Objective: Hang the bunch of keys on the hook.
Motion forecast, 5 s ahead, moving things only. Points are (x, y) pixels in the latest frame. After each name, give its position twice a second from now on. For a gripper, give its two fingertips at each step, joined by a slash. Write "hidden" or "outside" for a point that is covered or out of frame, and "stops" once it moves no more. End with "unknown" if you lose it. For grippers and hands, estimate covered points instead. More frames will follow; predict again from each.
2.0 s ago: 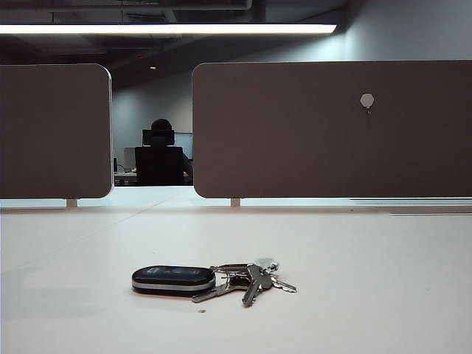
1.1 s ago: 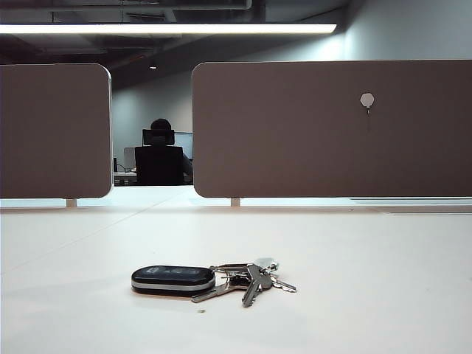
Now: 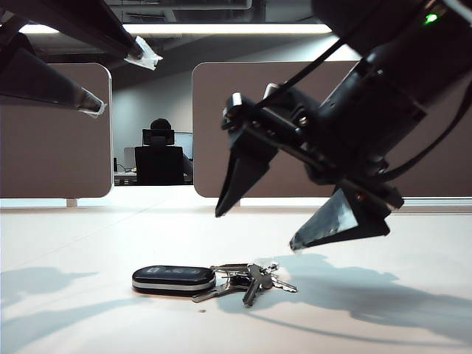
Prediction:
bunch of keys with black fob: (211, 282) (211, 282) (210, 281) (209, 280) (209, 287) (226, 227) (272, 112) (377, 67) (381, 121) (377, 205) (377, 210)
robot's left gripper: (102, 103)/(141, 52) (96, 114)/(135, 65) (95, 115)/(133, 68) (91, 122)/(129, 76) (86, 130)/(124, 85) (91, 122)/(129, 76) (115, 35)/outside outside (182, 17)/outside (184, 32)/(230, 12) (181, 39)/(227, 20)
robot's right gripper: (218, 214)/(293, 247) (231, 233)/(300, 265) (253, 252)/(293, 269) (250, 273)/(271, 282) (262, 279)/(265, 281) (243, 144)/(246, 146) (278, 33)/(280, 35) (370, 18)/(372, 19) (375, 65)/(377, 65) (370, 95)/(372, 95) (376, 161)/(397, 162)

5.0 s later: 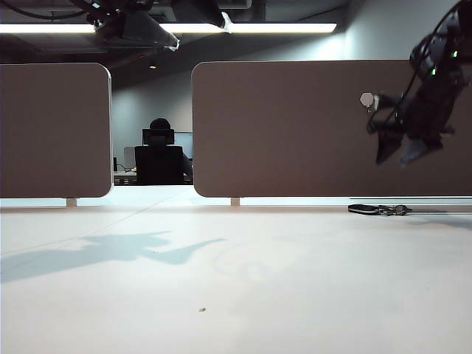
bunch of keys with black fob: (377, 210) (377, 210) (376, 210) (372, 177) (366, 124) (362, 102) (366, 93) (329, 73) (315, 83) (308, 114) (304, 149)
robot's left gripper: (180, 41)/(227, 22) (177, 62)/(223, 45) (176, 63)/(223, 46) (176, 64)/(222, 47) (176, 65)/(223, 48) (174, 64)/(221, 49) (174, 54)/(221, 38) (173, 54)/(221, 39) (173, 55)/(221, 39) (173, 56)/(220, 41) (171, 66)/(218, 52)
robot's right gripper: (376, 165)/(398, 165) (381, 207)/(404, 207) (392, 209)/(394, 209) (382, 171)/(385, 171) (371, 101)/(373, 102) (366, 77)/(368, 77) (361, 79)/(364, 79) (332, 52)/(334, 53) (318, 19)/(319, 21) (321, 47)/(322, 48) (321, 137)/(323, 137)

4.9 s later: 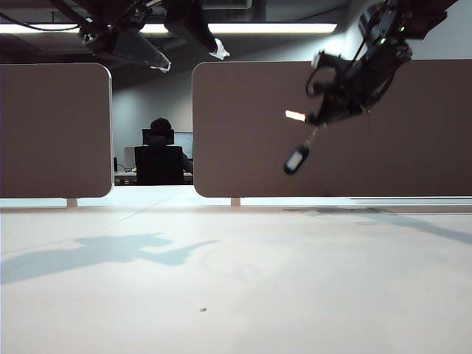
bunch of keys with black fob: (302, 141) (315, 192) (320, 214) (321, 217) (322, 218) (322, 218) (320, 218) (317, 218) stops
robot's left gripper: (172, 63)/(219, 48) (169, 73)/(216, 59) (194, 77)/(235, 68) (228, 127)/(267, 119) (230, 128)/(268, 119) (229, 130)/(267, 121) (229, 131)/(267, 122) stops
robot's right gripper: (318, 127)/(320, 127) (320, 186)/(322, 186) (326, 211)/(329, 211) (323, 218)/(336, 218) (338, 189)/(352, 190) (331, 187)/(344, 189) (330, 215)/(344, 218) (325, 216)/(333, 218) (329, 216)/(330, 217) (328, 160)/(330, 160) (327, 192)/(341, 195)

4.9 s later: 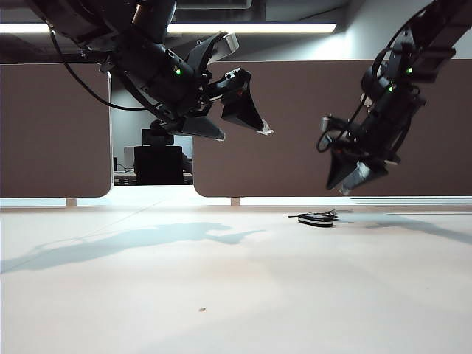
bunch of keys with black fob: (316, 219) (316, 219) (315, 219) (316, 215) (320, 194) (328, 153) (342, 119) (356, 108) (379, 122) (375, 127) (370, 134)
robot's left gripper: (227, 133)/(265, 125) (227, 133)/(265, 125) (227, 133)/(265, 125) (227, 133)/(265, 125) (227, 133)/(265, 125) (227, 133)/(265, 125) (229, 122)/(267, 114) (232, 100)/(270, 92) (231, 90)/(270, 82) (230, 94)/(269, 86) (230, 97)/(268, 89)
robot's right gripper: (327, 189)/(341, 192) (326, 210)/(340, 212) (322, 215)/(334, 216) (321, 216)/(323, 217) (327, 154)/(328, 154) (326, 124)/(327, 124) (339, 88)/(340, 88) (362, 74)/(363, 74) (377, 99)/(378, 99) (373, 98)/(374, 98) (370, 99)/(371, 99)

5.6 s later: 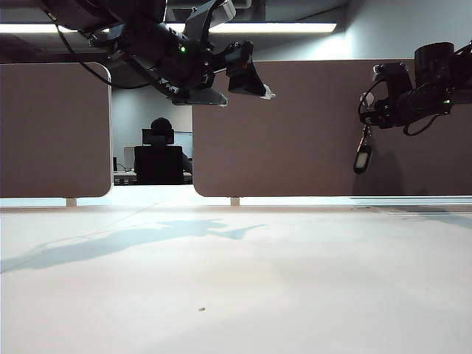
bunch of keys with black fob: (364, 145) (374, 137) (372, 127) (369, 126) (369, 133) (374, 135) (373, 141) (374, 145) (367, 144) stops
robot's left gripper: (228, 97)/(267, 90) (228, 97)/(267, 90) (228, 98)/(267, 90) (228, 98)/(267, 90) (228, 98)/(267, 91) (228, 99)/(267, 91) (228, 99)/(267, 91) (228, 101)/(267, 94) (224, 49)/(263, 36) outside outside
robot's right gripper: (371, 120)/(372, 119) (373, 100)/(375, 100) (374, 96)/(376, 96) (374, 99)/(375, 99) (373, 106)/(375, 106) (371, 110)/(373, 110) (371, 115)/(373, 115) (360, 122)/(381, 120) (368, 90)/(387, 88) outside outside

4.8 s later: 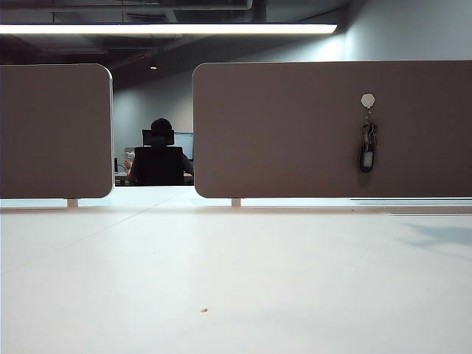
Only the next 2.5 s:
robot's left gripper: outside outside (17, 130)/(19, 128) (13, 142)/(16, 140) outside outside

